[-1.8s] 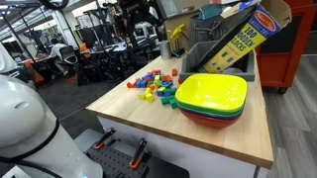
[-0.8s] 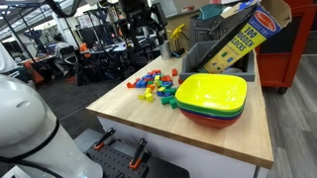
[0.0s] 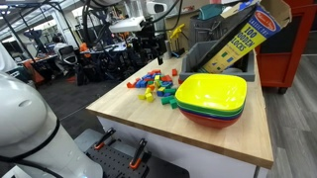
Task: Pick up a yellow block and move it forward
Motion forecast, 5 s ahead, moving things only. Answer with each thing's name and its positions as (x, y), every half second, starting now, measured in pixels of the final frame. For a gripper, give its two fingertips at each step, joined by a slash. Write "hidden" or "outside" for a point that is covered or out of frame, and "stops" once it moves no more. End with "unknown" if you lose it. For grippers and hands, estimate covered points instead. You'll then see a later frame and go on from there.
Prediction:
gripper: (161, 63)/(145, 62) (158, 74)/(144, 72) (161, 87)/(148, 84) (155, 95)/(145, 89) (154, 99)/(146, 92) (155, 101)/(148, 93) (156, 100)/(149, 91) (155, 102)/(149, 93) (153, 104)/(149, 97) (152, 103)/(150, 99) (156, 96)/(154, 93)

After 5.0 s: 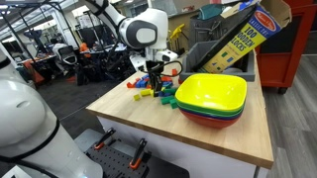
yellow rectangular block: (154, 93) (165, 75) (172, 62) (175, 66) (177, 71) (179, 75) hidden hidden hidden hidden hidden
gripper: (156, 96)/(154, 93) (169, 77)/(166, 75) (176, 64)/(173, 62) (179, 70)/(175, 69) (181, 74)/(177, 74) (184, 75)/(180, 76) (184, 70)/(175, 74) (183, 58)/(173, 63) (176, 52)/(166, 55) (166, 58)/(156, 57) (162, 66)/(152, 65)

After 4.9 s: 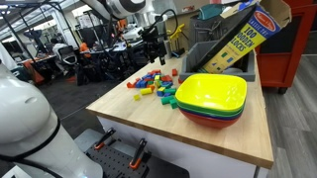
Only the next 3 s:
gripper: (163, 64)/(153, 62) (157, 70)/(146, 69) (151, 73)/(139, 72) (146, 77)/(133, 75) stops

